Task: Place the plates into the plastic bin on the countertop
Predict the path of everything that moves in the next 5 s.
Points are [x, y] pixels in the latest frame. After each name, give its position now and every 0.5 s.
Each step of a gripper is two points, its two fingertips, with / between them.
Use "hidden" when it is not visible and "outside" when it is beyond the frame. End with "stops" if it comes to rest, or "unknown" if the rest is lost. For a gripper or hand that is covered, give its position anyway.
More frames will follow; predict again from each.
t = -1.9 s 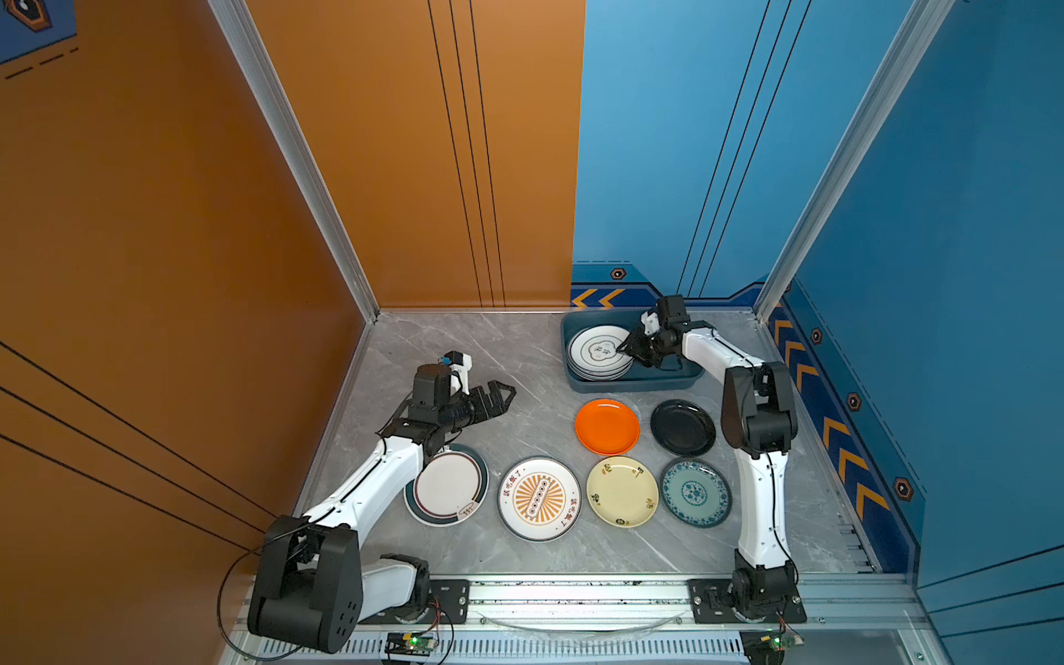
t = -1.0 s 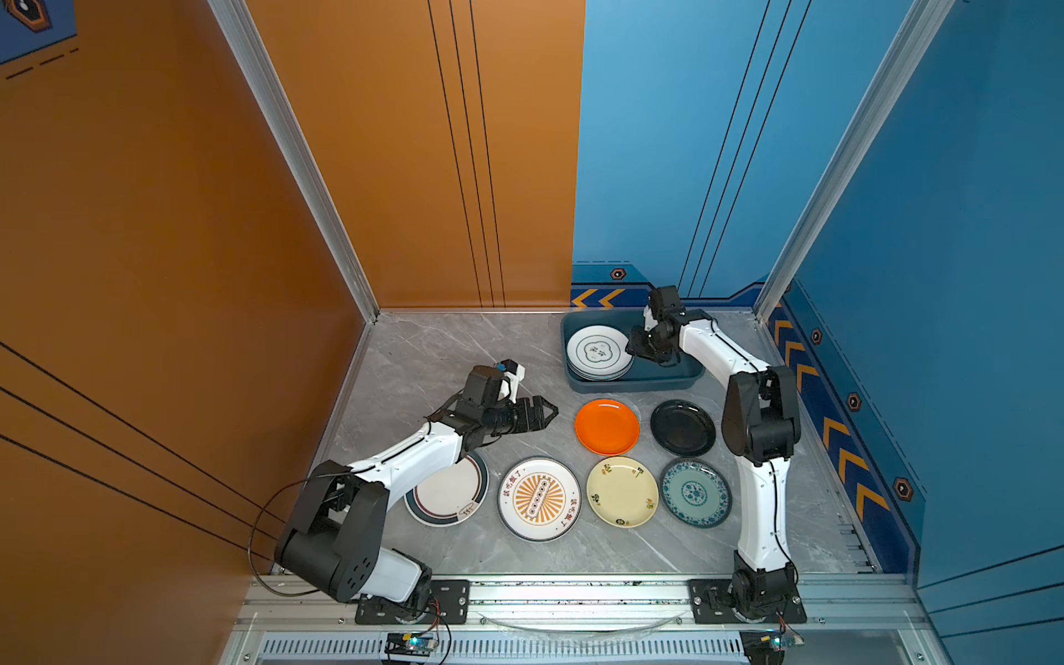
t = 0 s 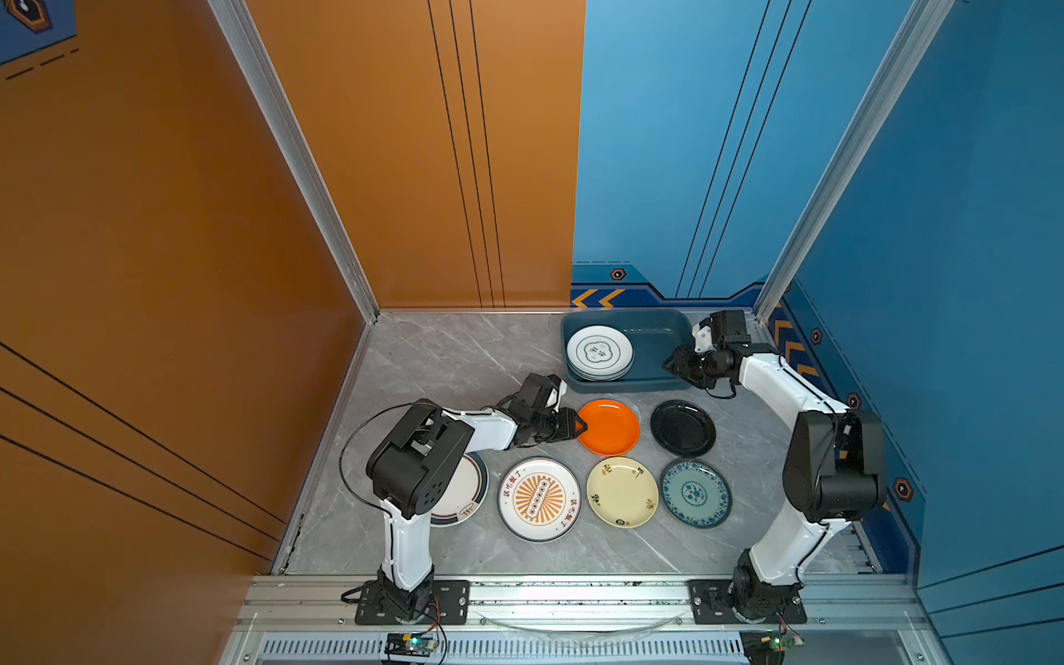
orange plate: [607, 426] [607, 426] [598, 428] [574, 420] [541, 404] [553, 381] [567, 370] [593, 363] [643, 347] [663, 352] [661, 359]
robot's left gripper: [574, 430]/[587, 427] [581, 425]/[587, 424] [580, 422]/[582, 422] [529, 415]/[530, 415] [505, 401]/[506, 400] [526, 370]/[527, 369] [541, 364]/[542, 364] [529, 368]/[548, 365] [498, 388]/[529, 382] [501, 403]/[531, 395] [506, 407]/[534, 399]
robot's right gripper: [663, 365]/[678, 374] [662, 367]/[676, 375] [661, 372]/[676, 380] [658, 368]/[672, 376] [607, 360]/[622, 368] [575, 370]/[588, 377] [582, 374]/[584, 375] [607, 365]/[608, 367] [666, 351]/[669, 353] [673, 361]/[676, 362] [674, 364]/[678, 367]

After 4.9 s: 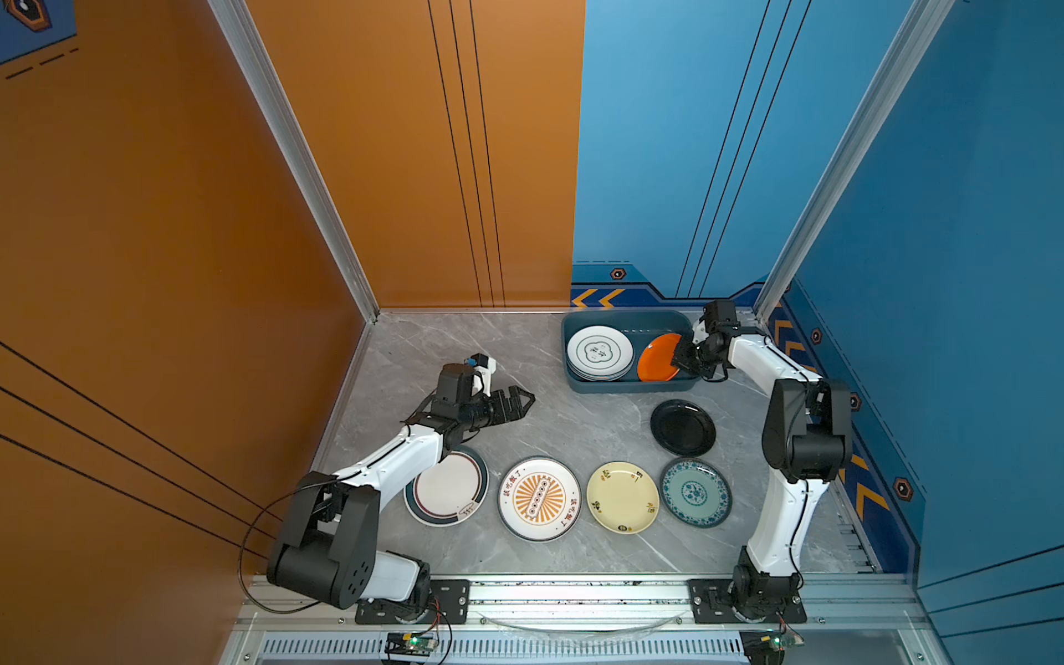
pale yellow plate: [623, 497] [623, 497] [623, 497] [623, 497] [623, 497] [623, 497] [622, 496] [618, 492] [612, 475] [592, 419] [591, 395]
robot's left gripper: [505, 406]/[534, 398] [507, 407]/[535, 399] [518, 401]/[546, 396] [576, 415]/[597, 420] [593, 457]/[609, 465] [594, 466]/[606, 473] [598, 470]/[604, 474] [602, 476]/[603, 477] [589, 453]/[590, 453] [562, 404]/[563, 404] [559, 382]/[560, 382]
robot's right gripper: [673, 364]/[676, 365] [678, 368]/[688, 373] [681, 365]/[693, 371] [692, 357]/[705, 364] [688, 382]/[701, 388] [686, 383]/[699, 389] [685, 383]/[697, 390] [684, 385]/[697, 392] [672, 384]/[687, 393] [629, 376]/[643, 385] [597, 390]/[608, 396]

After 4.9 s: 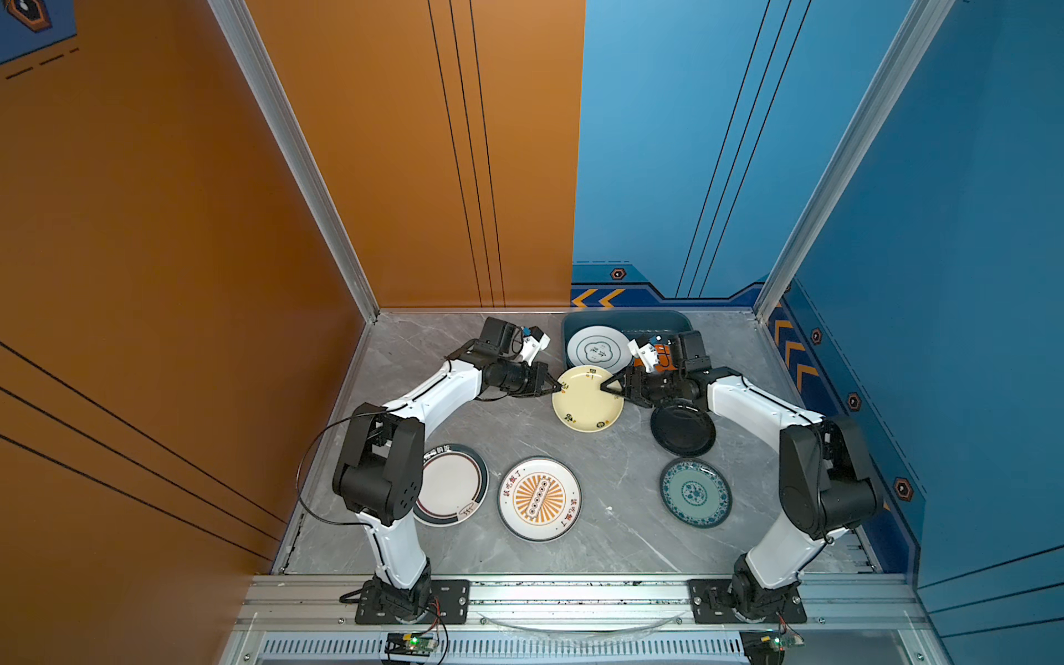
pale yellow plate: [587, 399] [609, 381] [632, 362] [657, 346] [668, 349] [667, 354] [666, 358] stops
robot's left gripper: [559, 387]/[560, 387] [556, 379]/[558, 379] [535, 372]/[554, 371] [499, 388]/[532, 385] [491, 387]/[525, 382] [485, 391]/[519, 383] [482, 395]/[517, 389] [484, 396]/[517, 389] [487, 397]/[521, 391] [514, 400]/[546, 400] [581, 418]/[611, 421]
robot's right gripper: [601, 388]/[613, 394] [594, 388]/[596, 389] [608, 366]/[609, 368] [669, 350]/[672, 351] [679, 355]/[682, 357] [675, 358]/[679, 360] [675, 361]/[682, 364] [678, 366]/[687, 371] [682, 365]/[695, 370] [688, 360]/[702, 366] [696, 371]/[711, 377]

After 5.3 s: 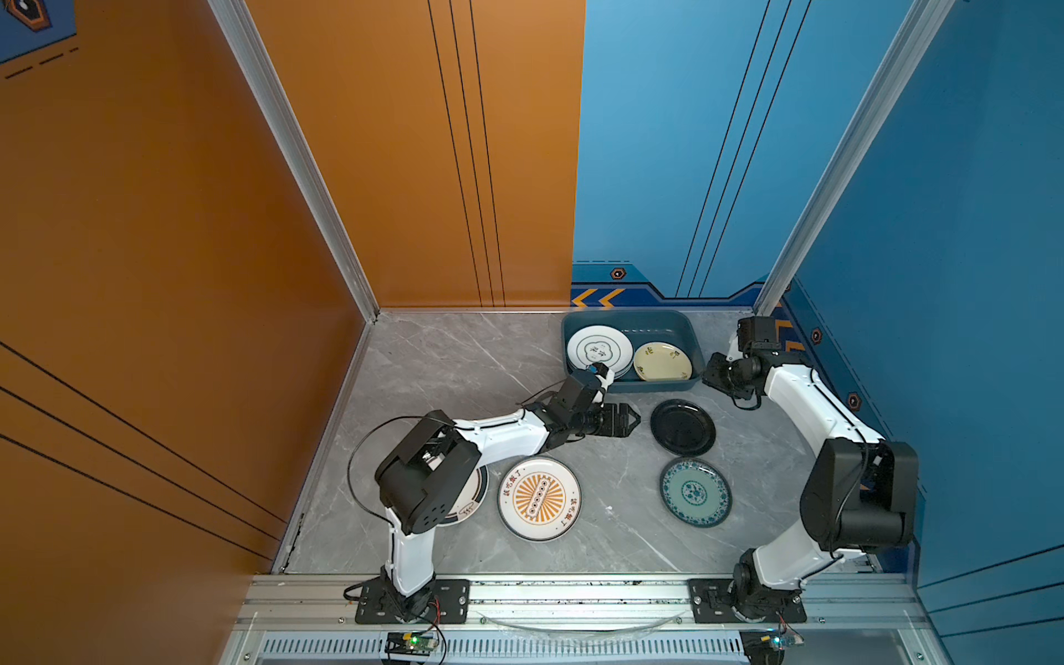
black plate: [683, 427] [683, 427] [683, 427] [683, 427] [669, 429] [635, 430] [606, 428] [594, 415] [597, 404] [617, 384] [654, 359]
robot's left gripper: [613, 419]/[640, 420] [635, 431]/[660, 430] [649, 424]/[665, 422] [653, 423]/[660, 423] [647, 421]/[649, 421] [590, 421]/[591, 421] [575, 415]/[576, 415] [568, 399]/[569, 399] [570, 393]/[571, 393] [537, 389]/[566, 389] [485, 402]/[519, 396]
robot's right gripper: [703, 377]/[717, 384] [705, 383]/[719, 390] [704, 387]/[718, 395] [704, 385]/[717, 392] [702, 391]/[715, 399] [684, 385]/[697, 392] [628, 391]/[642, 398] [606, 403]/[617, 409] [603, 405]/[605, 406] [624, 386]/[626, 388] [673, 355]/[677, 357]

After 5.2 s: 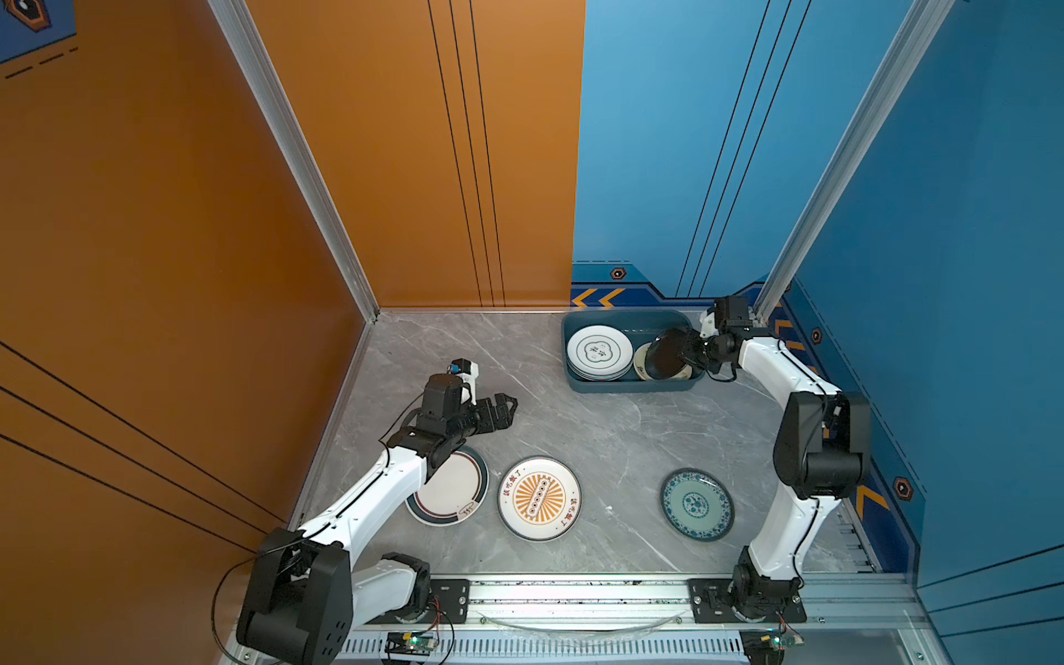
robot's left gripper: [481, 409]/[515, 403] [482, 411]/[515, 404] [483, 410]/[516, 404] [483, 411]/[517, 404] [484, 412]/[517, 405] [486, 412]/[518, 406] [564, 415]/[594, 421] [638, 457]/[661, 468] [663, 477]/[683, 486] [666, 485]/[679, 491] [668, 490]/[672, 492]
robot's right gripper: [677, 355]/[680, 357] [677, 357]/[680, 360] [675, 361]/[683, 366] [676, 361]/[689, 369] [681, 364]/[695, 371] [687, 360]/[702, 367] [697, 362]/[713, 369] [707, 382]/[724, 391] [707, 387]/[722, 396] stops

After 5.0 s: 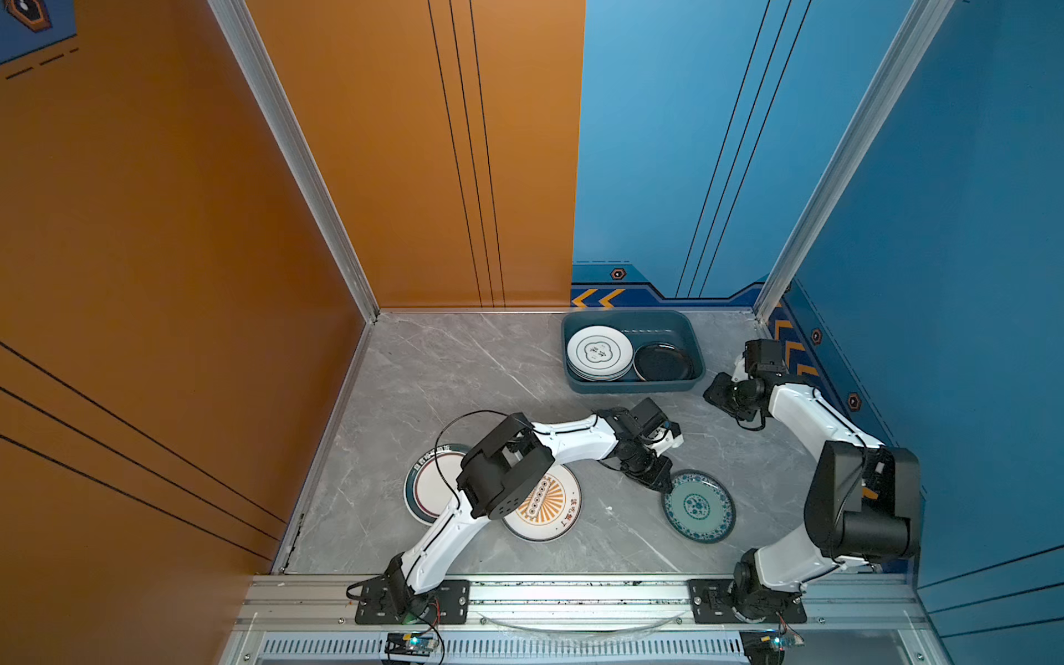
teal patterned plate: [698, 505] [680, 501] [640, 470] [594, 431] [581, 422] [578, 415] [575, 409] [616, 377] [662, 344] [667, 352] [670, 356]
robot's left gripper: [668, 490]/[672, 492] [663, 486]/[664, 487] [600, 439]/[602, 439] [564, 420]/[566, 420] [554, 410]/[555, 410] [549, 403]/[551, 402] [539, 401]/[551, 399] [500, 407]/[535, 405] [488, 426]/[524, 424] stops
robot's right gripper: [705, 395]/[720, 405] [702, 396]/[718, 405] [668, 382]/[685, 394] [627, 384]/[641, 394] [599, 405]/[611, 411] [585, 415]/[588, 417] [585, 413]/[587, 414] [622, 373]/[625, 374] [673, 351]/[676, 353] [678, 360]/[681, 362] [678, 359]/[686, 364]

